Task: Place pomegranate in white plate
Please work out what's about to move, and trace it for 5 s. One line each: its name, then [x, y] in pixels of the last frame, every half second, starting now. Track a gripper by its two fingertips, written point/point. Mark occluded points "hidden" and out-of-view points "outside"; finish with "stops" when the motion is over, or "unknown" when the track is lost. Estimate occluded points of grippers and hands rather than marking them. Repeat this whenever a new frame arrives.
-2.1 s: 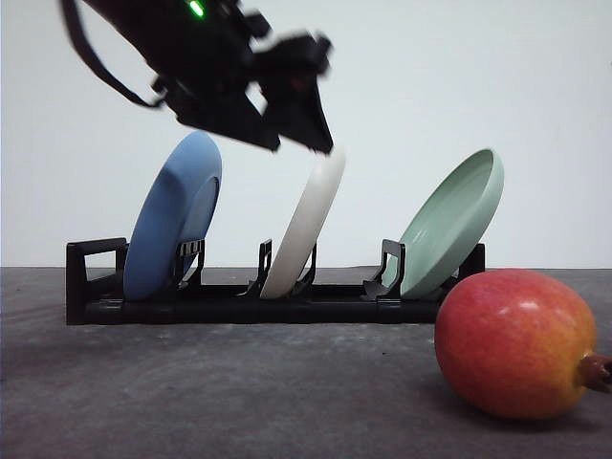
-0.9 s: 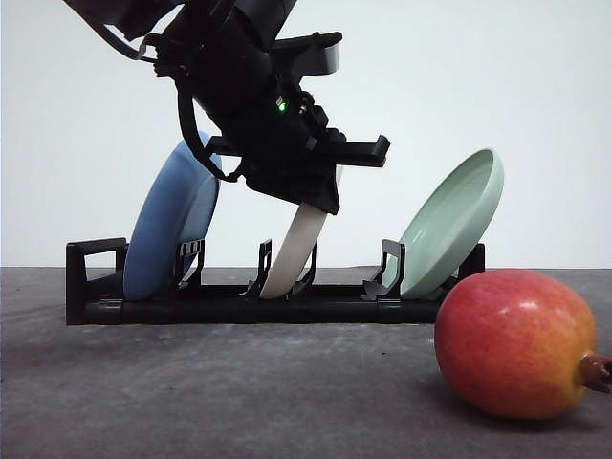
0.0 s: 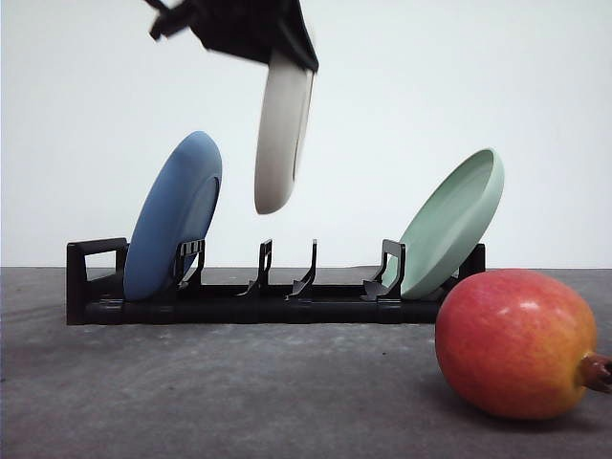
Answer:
white plate: [285, 122] [274, 101] [198, 160] [190, 278] [182, 342] [185, 371] stops
robot's left gripper: [319, 78]/[320, 78] [311, 21]/[312, 20] [217, 135]/[218, 135] [189, 331]/[188, 333] [177, 352]/[154, 414] [196, 227]/[212, 222] [105, 112]/[136, 98] outside/[35, 79] outside/[25, 79] stops
robot's right gripper: outside outside outside outside outside outside outside outside [566, 139]/outside [465, 258]/[554, 281] [448, 345]/[545, 355]

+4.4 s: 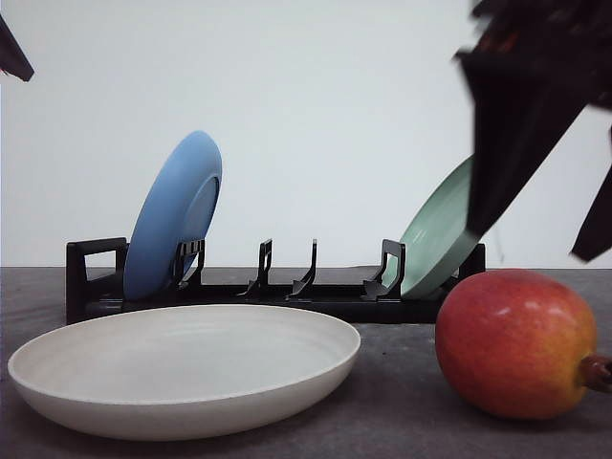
red pomegranate: [516, 344] [516, 344] [502, 331] [393, 240] [220, 288] [206, 316] [207, 323] stops
robot's left gripper: outside/[25, 79] outside/[25, 79] outside/[26, 79] outside/[26, 78] outside/[26, 79] outside/[22, 81] outside/[22, 81] outside/[22, 81] outside/[20, 82] outside/[20, 83] outside
robot's right gripper: [474, 227]/[560, 256] [451, 332]/[548, 344] [457, 374]/[534, 382] [334, 254]/[401, 275] [159, 307]/[233, 317] [134, 339]/[226, 345] [132, 335]/[236, 339] [219, 238]/[303, 267] [425, 186]/[489, 218] [498, 159]/[562, 188] [529, 170]/[531, 171]

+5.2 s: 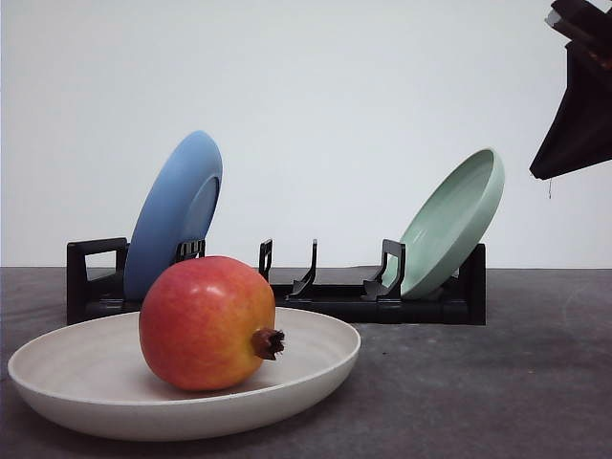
robot's right gripper: [529, 170]/[531, 171] [529, 170]/[531, 171] [529, 170]/[531, 171] [529, 170]/[531, 171] [529, 170]/[531, 171] [566, 138]/[568, 138] outside outside outside stops

